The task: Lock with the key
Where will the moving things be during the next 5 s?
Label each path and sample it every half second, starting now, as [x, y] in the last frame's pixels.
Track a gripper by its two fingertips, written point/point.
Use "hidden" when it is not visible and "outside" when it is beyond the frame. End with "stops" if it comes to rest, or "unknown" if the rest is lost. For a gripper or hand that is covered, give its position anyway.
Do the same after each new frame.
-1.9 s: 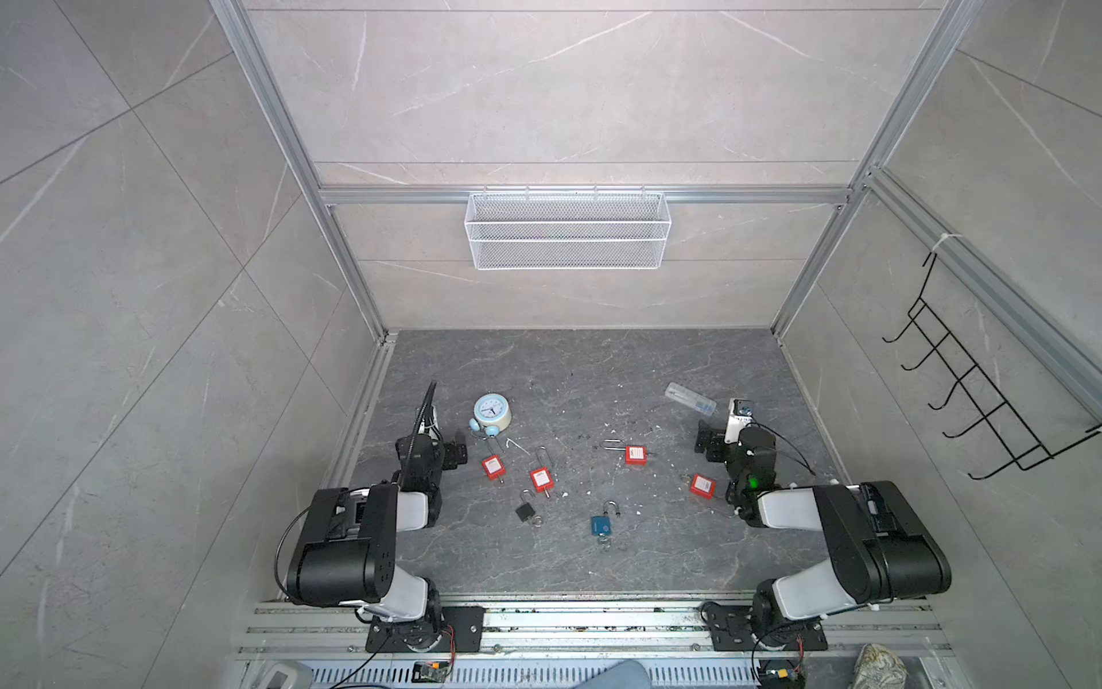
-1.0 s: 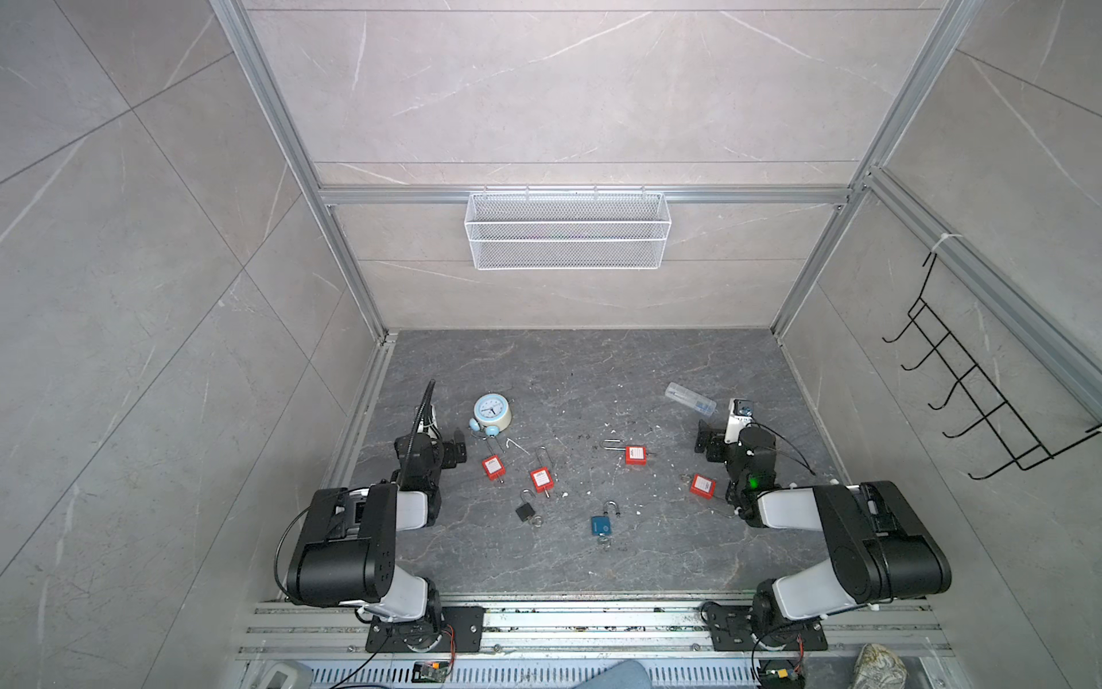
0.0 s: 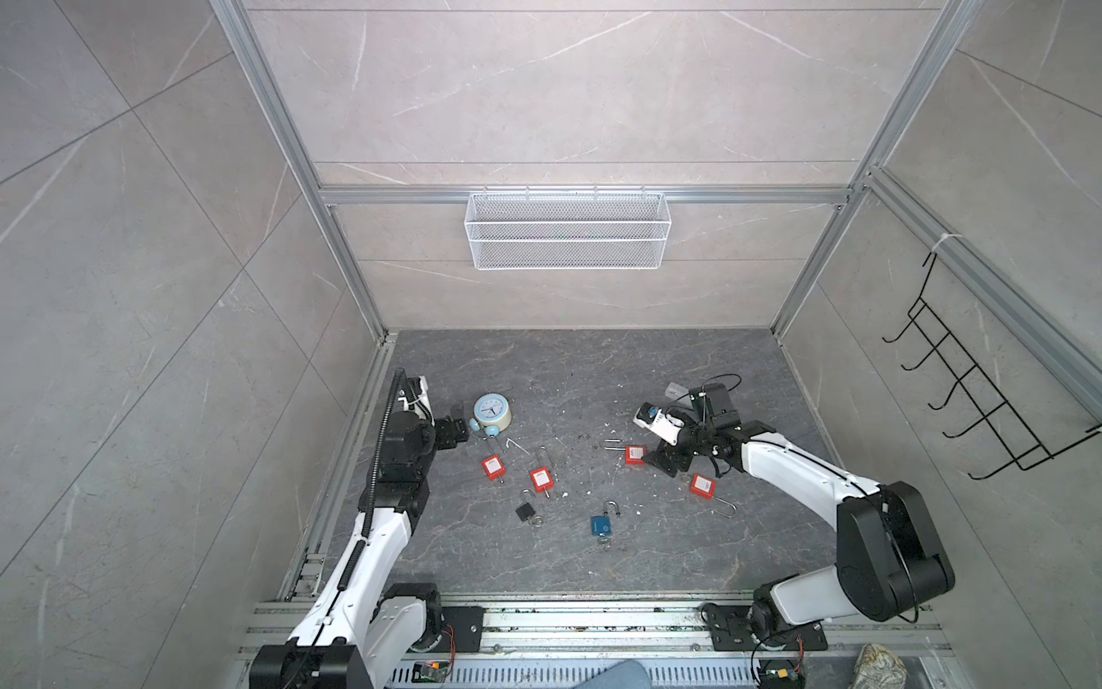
robot's left gripper: [418, 409]/[461, 404] [450, 404]/[491, 404] [456, 415]/[495, 415] [468, 409]/[507, 412] [470, 405]/[509, 409] [481, 405]/[517, 416] [541, 430]/[555, 459] [586, 450]/[591, 471] [593, 451]/[596, 463] [599, 458]/[599, 459] [604, 464]/[604, 464]
robot's right gripper: [644, 460]/[657, 429] [635, 459]/[642, 430] [631, 462]/[635, 436] [632, 476]/[636, 452] [636, 472]/[639, 455] [636, 468]/[638, 452] [637, 465]/[637, 447] [637, 474]/[635, 454] [634, 476]/[632, 456] [634, 477]/[632, 457] [639, 481]/[636, 447]

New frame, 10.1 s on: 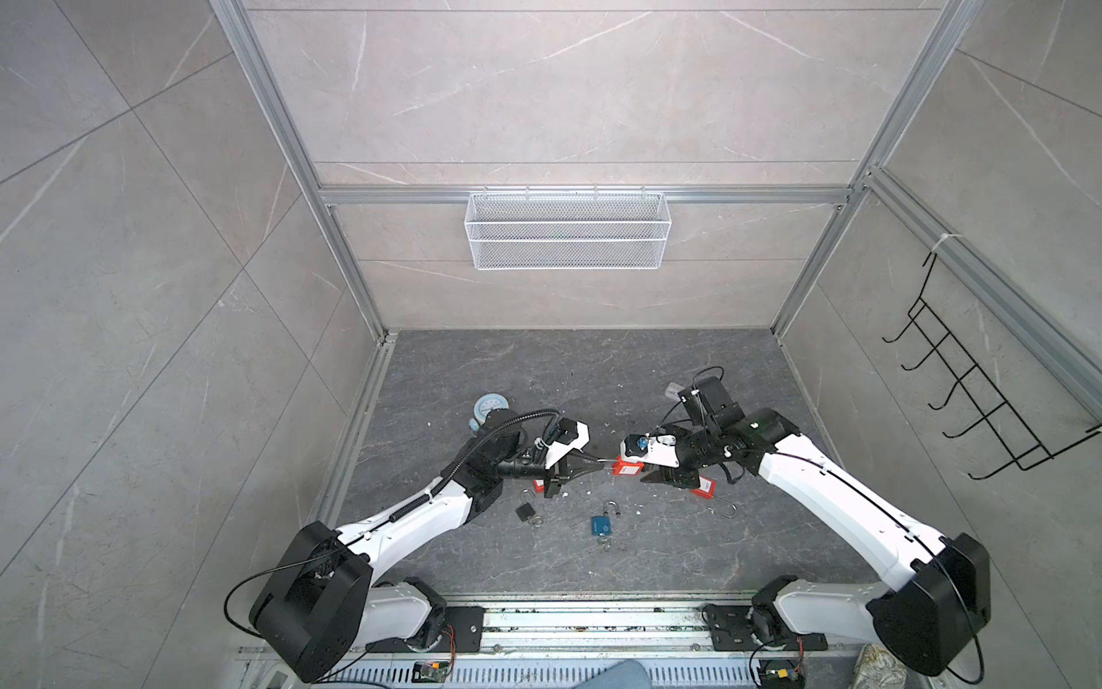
red padlock: [623, 465] [624, 463] [625, 472] [625, 474] [622, 465] [614, 459] [604, 461] [601, 463] [599, 465] [607, 461] [608, 457]
robot's left gripper: [602, 464]/[602, 464] [604, 463]/[604, 463] [602, 470]/[602, 471] [601, 471]/[601, 472] [598, 463]/[598, 463] [599, 442]/[599, 443] [594, 447]/[594, 448] [593, 451]/[593, 452] [592, 446]/[593, 449] [603, 440]/[604, 445] [603, 422]/[606, 432]
robot's right gripper: [644, 480]/[642, 457] [652, 476]/[650, 457] [649, 480]/[648, 472] [647, 479]/[647, 478] [661, 473]/[661, 472] [676, 467]/[676, 466] [673, 456]/[673, 455] [662, 455]/[662, 454] [652, 457]/[653, 457] [647, 464]/[648, 464] [641, 468]/[642, 468]

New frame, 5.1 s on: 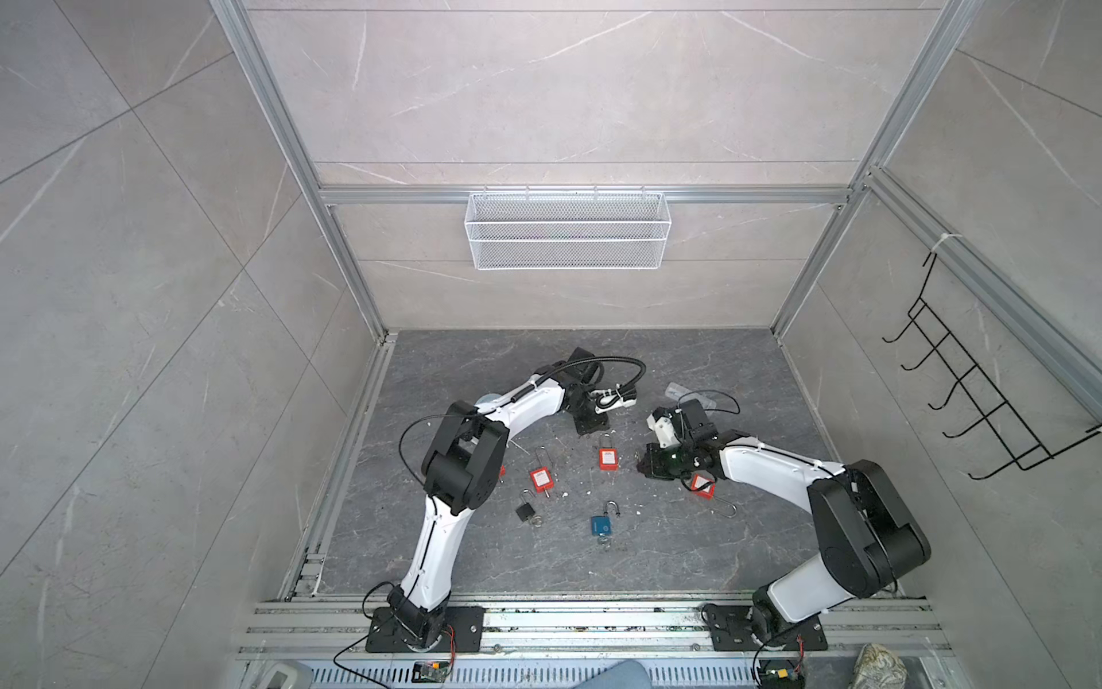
red padlock: [704, 487] [704, 487] [704, 487] [704, 487] [704, 487] [700, 487] [678, 485] [651, 479] stops
robot's left gripper: [603, 417]/[606, 427] [575, 413]/[581, 423] [563, 418]/[571, 429] [561, 421]/[569, 432] [562, 422]/[570, 433] [559, 427]/[568, 438] [559, 428]/[568, 438] [560, 428]/[568, 438] [556, 432]/[565, 441] stops
robot's right gripper: [639, 469]/[640, 469] [623, 461]/[627, 462] [629, 442]/[647, 441] [674, 451]/[709, 454] [703, 468]/[733, 489] [693, 468]/[721, 488] [652, 471]/[679, 474] [641, 456]/[673, 460] [651, 452]/[672, 479] [643, 458]/[660, 485] [640, 465]/[656, 483]

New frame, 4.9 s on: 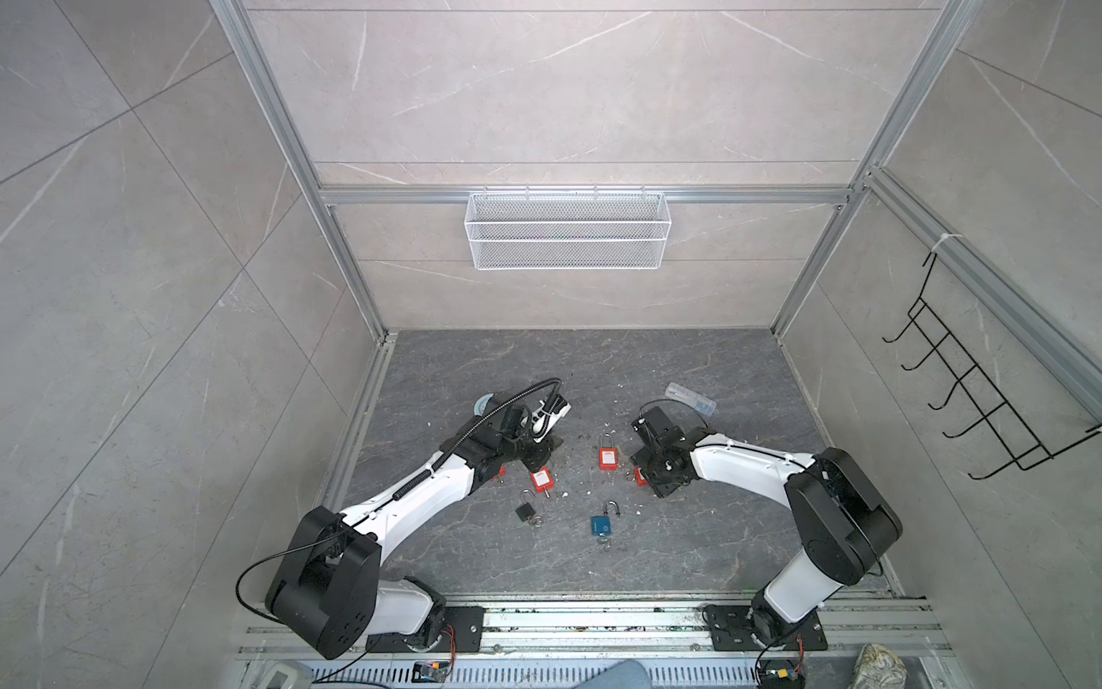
red padlock: [646, 475] [646, 478] [647, 478] [647, 477] [648, 477] [651, 475] [646, 441] [635, 460] [634, 466] [632, 471] [633, 475]
robot's left gripper: [552, 432]/[560, 442] [551, 435]/[560, 444] [551, 436]/[560, 445] [553, 437]/[561, 446] [553, 437]/[561, 446] [554, 433]/[563, 442] [563, 426]/[569, 438] [581, 440]/[584, 460] [601, 451]/[603, 470] [606, 458]/[606, 465] [608, 460]/[608, 461]
robot's right gripper: [640, 464]/[656, 484] [640, 471]/[660, 478] [638, 466]/[665, 464] [638, 461]/[665, 469] [640, 474]/[662, 481] [642, 472]/[660, 474] [637, 449]/[649, 437] [635, 471]/[638, 451] stops

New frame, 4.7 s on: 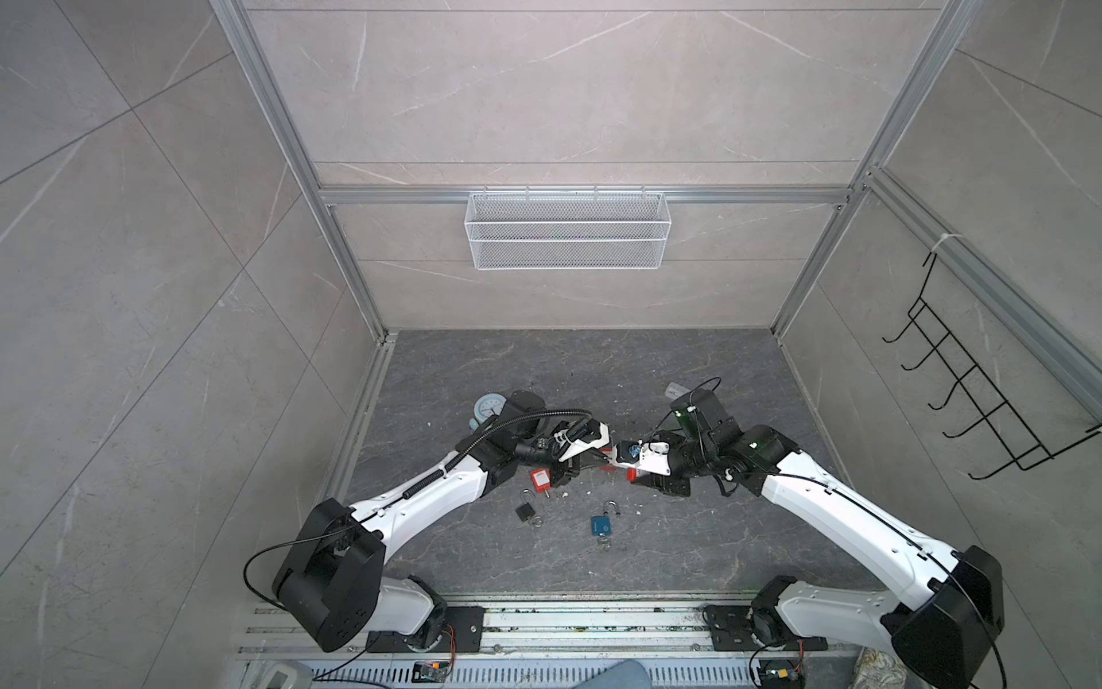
robot's left gripper: [607, 460]/[607, 462] [609, 460]/[609, 460] [612, 470]/[612, 471] [611, 474]/[611, 475] [609, 469]/[609, 481] [607, 472]/[607, 478] [610, 478]/[610, 479] [615, 483]/[615, 483] [619, 479]/[619, 480] [616, 469]/[616, 470] [611, 468]/[611, 468]
robot's right gripper: [634, 481]/[633, 461] [634, 481]/[636, 449] [652, 489]/[652, 464] [648, 490]/[646, 474] [646, 488]/[645, 478] [646, 489]/[645, 479] [646, 488]/[645, 477] [650, 492]/[648, 482] [645, 486]/[643, 476] [640, 484]/[637, 462] [664, 470]/[664, 446]

